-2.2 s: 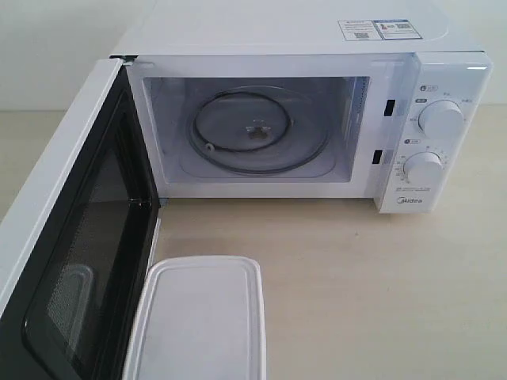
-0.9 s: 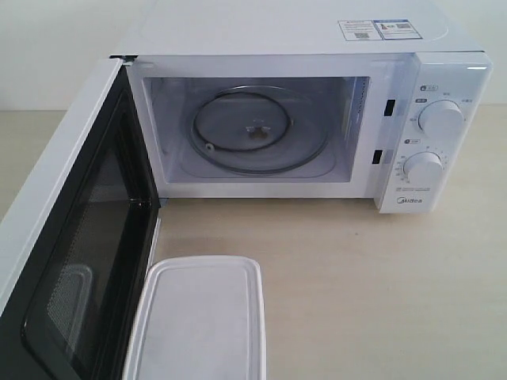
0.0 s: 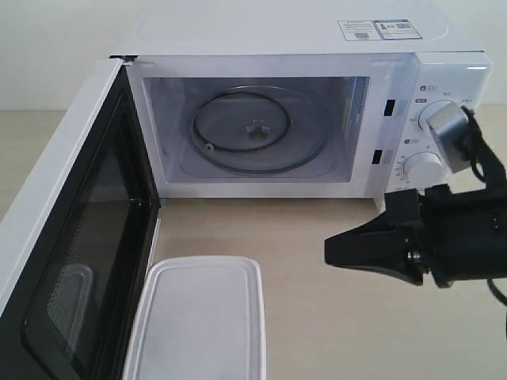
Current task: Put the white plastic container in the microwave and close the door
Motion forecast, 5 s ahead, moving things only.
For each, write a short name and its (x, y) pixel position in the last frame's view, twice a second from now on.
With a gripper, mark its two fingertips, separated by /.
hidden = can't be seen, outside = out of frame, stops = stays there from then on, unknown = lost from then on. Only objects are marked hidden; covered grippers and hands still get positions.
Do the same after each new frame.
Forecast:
white plastic container: (198, 336) (198, 336) (198, 336) (198, 336) (198, 336) (194, 336) (186, 337) (190, 327) (208, 304) (228, 287) (258, 274)
microwave door: (79, 245) (79, 245) (79, 245) (79, 245) (79, 245) (76, 244) (71, 242) stops
robot's right gripper: (327, 250)/(327, 250) (284, 314)/(284, 314) (263, 317)/(286, 330) (259, 300)/(284, 315) (235, 317)/(265, 328) (234, 328)/(259, 339) (238, 325)/(244, 327) (235, 303)/(240, 306) (272, 292)/(279, 296) (304, 278)/(310, 283) (340, 278)/(345, 284)

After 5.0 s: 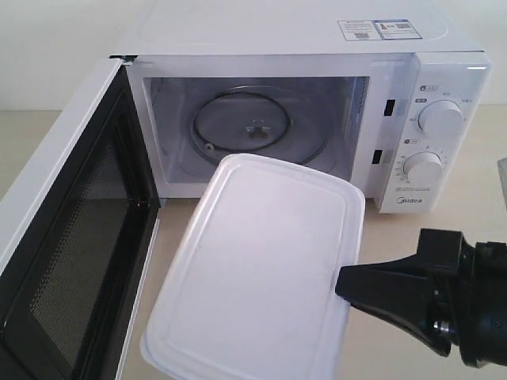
white plastic container: (258, 274) (263, 255) (253, 227) (262, 216) (258, 181) (251, 138) (246, 134) (267, 129) (271, 135) stops
robot's right gripper: (340, 278)/(345, 284) (342, 252)/(348, 259) (293, 249)/(297, 258) (302, 252)/(306, 260) (282, 198)/(285, 206) (270, 151)/(273, 159) (255, 144)/(257, 151) (278, 134)/(280, 145) (266, 133)/(269, 144) (263, 146)/(273, 153) (273, 176)/(273, 176)

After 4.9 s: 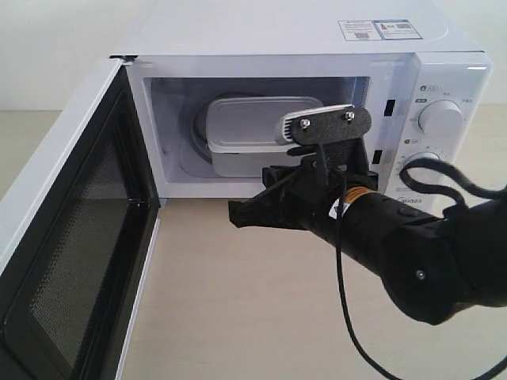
white plastic container: (271, 135) (271, 135) (271, 133) (271, 128) stops
robot's right gripper: (266, 175)/(267, 175) (266, 171)/(266, 171) (260, 157)/(260, 157) (270, 144)/(270, 144) (275, 147)/(275, 147) (281, 200)/(281, 200) (315, 378)/(315, 378) (342, 370)/(342, 370) (384, 360)/(384, 360) (388, 369)/(388, 369) outside

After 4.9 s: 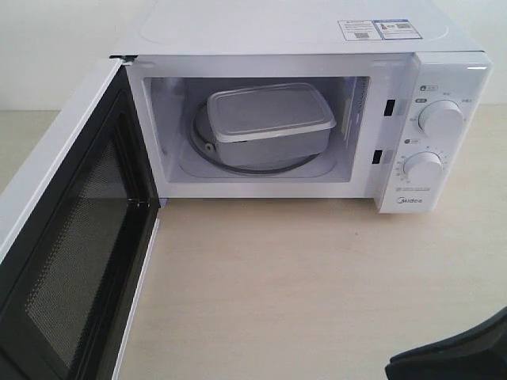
robot's right gripper: outside outside (394, 377)/(394, 377) (394, 377)/(394, 377) (431, 292)/(431, 292) outside outside outside outside stops

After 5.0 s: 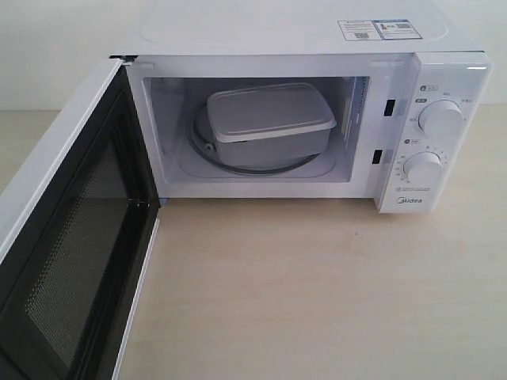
microwave door: (67, 241) (67, 241) (117, 249) (174, 244) (214, 225) (221, 222) (252, 200) (263, 150) (261, 166) stops
robot's left gripper: outside outside (66, 197)/(68, 198) (99, 148)/(100, 149) (110, 155)/(111, 156) (104, 157)/(106, 158) (198, 180)/(200, 182) (244, 96)/(247, 97) (249, 123)/(251, 124) (179, 122)/(181, 124) (78, 273)/(80, 276)

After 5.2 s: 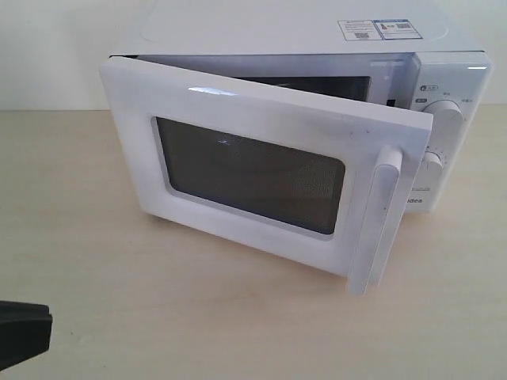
microwave door: (261, 169) (261, 169) (261, 169) (261, 169) (261, 169) (261, 169) (261, 167) (263, 155) (263, 143) (262, 137) (261, 135)
robot's left gripper: (55, 324)/(56, 328) (43, 304)/(44, 308) (43, 303)/(44, 307) (43, 303)/(44, 307) (44, 302)/(46, 305) (44, 303)/(46, 307) (46, 315)/(48, 319) stops
robot's right gripper: outside outside outside (499, 34)/(499, 34) (448, 7)/(448, 7) (250, 49)/(250, 49) (281, 133)/(281, 133) (330, 131)/(330, 131) (339, 112)/(339, 112) (322, 108)/(323, 108) (330, 105)/(330, 105)

